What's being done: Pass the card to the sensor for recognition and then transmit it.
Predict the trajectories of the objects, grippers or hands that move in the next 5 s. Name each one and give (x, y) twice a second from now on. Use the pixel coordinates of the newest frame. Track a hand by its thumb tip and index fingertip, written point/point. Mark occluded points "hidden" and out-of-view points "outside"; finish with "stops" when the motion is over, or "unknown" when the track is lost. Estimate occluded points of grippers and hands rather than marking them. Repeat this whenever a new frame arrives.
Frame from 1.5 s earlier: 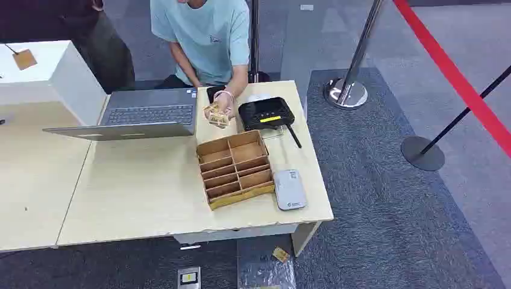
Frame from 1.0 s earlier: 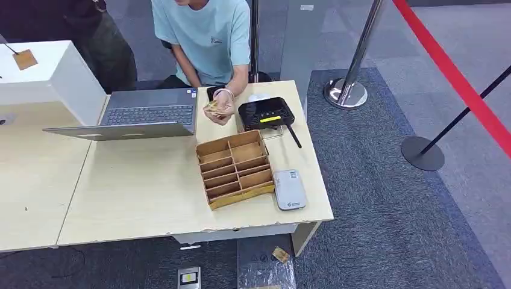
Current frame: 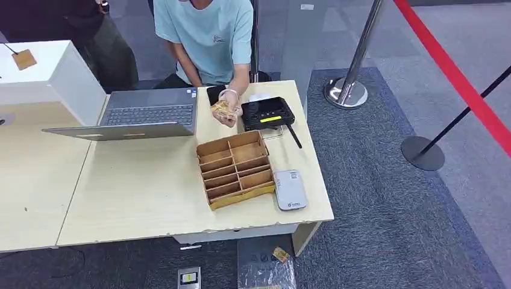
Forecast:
small yellow card: (224, 112) (226, 109) (228, 107) (230, 105) (233, 105) (239, 105) (244, 98) (266, 93) (284, 103) (281, 109) (270, 113)
five-fingered robot hand: outside outside outside outside (495, 199)/(510, 164) (440, 161)/(481, 139) (388, 142)/(414, 99) (347, 136)/(366, 84) (310, 124)/(323, 78) (281, 122)/(283, 81) (271, 121)/(273, 101)
human hand on the right: (221, 105)/(215, 115) (224, 102)/(218, 114) (226, 100)/(220, 112) (228, 98)/(224, 112) (231, 97)/(228, 112) (235, 97)/(234, 113) (239, 93)/(240, 109) (259, 88)/(262, 105) (276, 96)/(279, 111) (272, 100)/(276, 117) (264, 103)/(265, 120)

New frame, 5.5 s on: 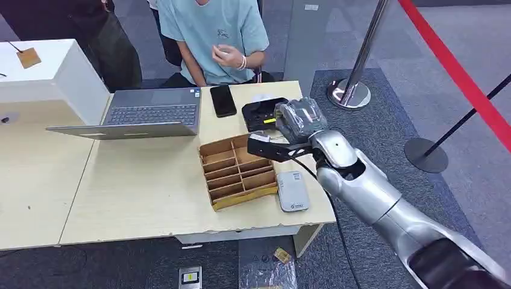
small yellow card: (283, 117) (293, 148) (300, 167) (303, 168) (304, 164) (305, 160) (291, 144) (272, 124) (256, 107) (257, 101) (252, 100)
five-fingered robot hand: (279, 124)/(279, 107) (287, 155)/(289, 139) (293, 172)/(296, 158) (296, 173)/(299, 160) (297, 170)/(301, 156) (299, 166)/(302, 152) (284, 150)/(287, 135) (265, 130)/(268, 115) (251, 113)/(254, 97) (254, 109)/(260, 89) (254, 107)/(260, 80)
human hand on the right: (215, 49)/(213, 56) outside outside outside outside outside outside outside outside (240, 100)/(249, 109) (242, 98)/(249, 109)

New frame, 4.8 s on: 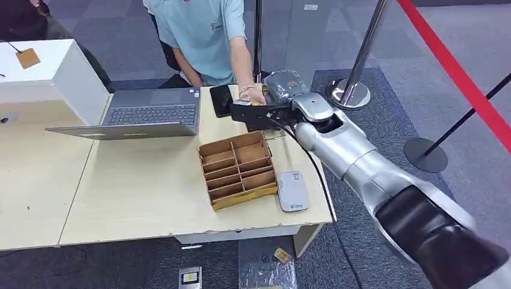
small yellow card: (255, 100) (247, 100) (236, 93) (218, 73) (236, 118) (250, 155) hidden hidden hidden hidden (267, 115)
five-fingered robot hand: (257, 105)/(265, 81) (250, 110)/(254, 80) (244, 113)/(242, 78) (244, 112)/(234, 77) (244, 124)/(236, 84) (245, 135)/(239, 93) (248, 144)/(245, 110) (249, 151)/(246, 121) (245, 153)/(240, 123) (242, 156)/(235, 125) (237, 157)/(228, 125)
human hand on the right: (242, 99)/(252, 109) (241, 95)/(246, 109) (237, 86)/(238, 100) (225, 67)/(225, 74) (237, 113)/(240, 120) (247, 149)/(252, 157) (251, 149)/(256, 157) (255, 144)/(261, 152) (260, 130)/(266, 138) (265, 115)/(271, 123) (266, 115)/(273, 123)

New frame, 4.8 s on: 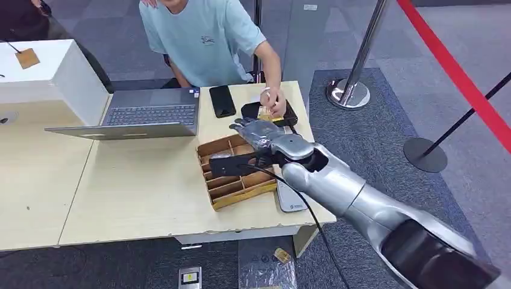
five-fingered robot hand: (240, 157)/(232, 126) (234, 158)/(224, 123) (230, 158)/(218, 123) (232, 159)/(223, 130) (233, 159)/(228, 137) (234, 158)/(231, 142) (237, 163)/(233, 148) (242, 168)/(239, 155) (249, 165)/(247, 152) (256, 162)/(255, 149) (254, 162)/(252, 149)
human hand on the right: (267, 107)/(274, 115) (265, 127)/(272, 135) (259, 137)/(266, 145) (240, 108)/(244, 114) (224, 85)/(227, 89) outside outside outside outside outside outside

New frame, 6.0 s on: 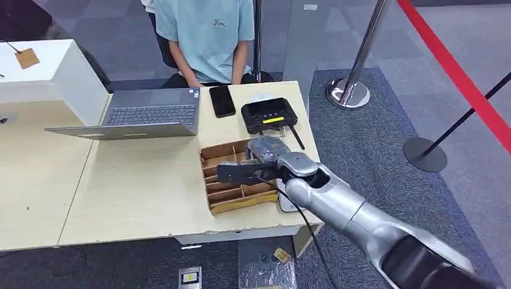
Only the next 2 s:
small yellow card: hidden (245, 126) (240, 78) (250, 56) (265, 72)
five-fingered robot hand: (250, 163)/(248, 148) (243, 131)/(241, 112) (242, 89)/(241, 67) (256, 76)/(255, 51) (274, 92)/(271, 64)
human hand on the right: outside outside outside (248, 49)/(240, 58) (262, 69)/(266, 80)

